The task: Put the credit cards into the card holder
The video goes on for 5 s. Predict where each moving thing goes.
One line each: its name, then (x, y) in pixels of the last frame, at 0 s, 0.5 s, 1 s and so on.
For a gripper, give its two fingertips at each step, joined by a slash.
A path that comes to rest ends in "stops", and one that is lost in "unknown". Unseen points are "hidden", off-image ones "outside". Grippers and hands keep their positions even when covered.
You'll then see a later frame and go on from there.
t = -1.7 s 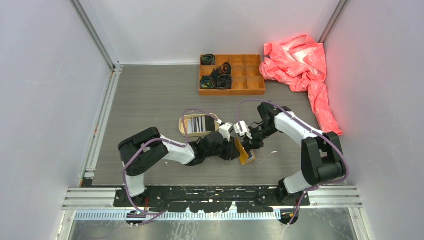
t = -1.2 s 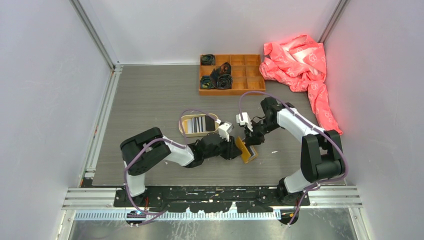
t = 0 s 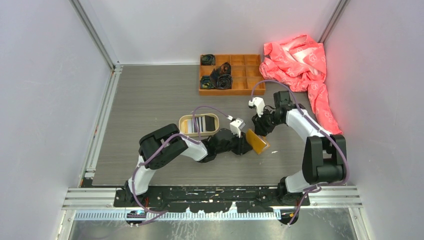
orange card holder: (257, 141) (257, 141) (257, 141) (257, 141) (257, 142) (252, 151) (239, 176) (238, 174) (235, 170) (233, 170) (233, 166)
robot's left gripper: (250, 146)/(253, 148) (248, 145)/(251, 147) (239, 136)/(246, 145) (240, 127)/(245, 137) (249, 135)/(251, 139) (243, 151)/(243, 151) (229, 171)/(229, 171) (229, 168)/(229, 168) (224, 168)/(224, 168) (222, 169)/(222, 170) (222, 166)/(222, 166)
robot's right gripper: (255, 133)/(258, 129) (256, 136)/(260, 131) (257, 132)/(262, 127) (257, 132)/(261, 129) (261, 131)/(265, 128) (258, 139)/(264, 122) (254, 163)/(248, 148) (248, 167)/(241, 156) (243, 169)/(235, 157) (234, 162)/(231, 158) (238, 151)/(237, 150)

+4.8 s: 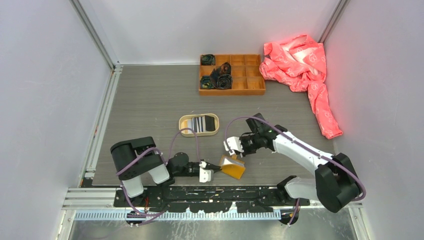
orange card holder: (233, 168) (234, 160) stops
robot's left gripper: (222, 168)/(222, 168) (221, 157)/(222, 162) (219, 143)/(226, 150) (231, 154)/(233, 156) stops

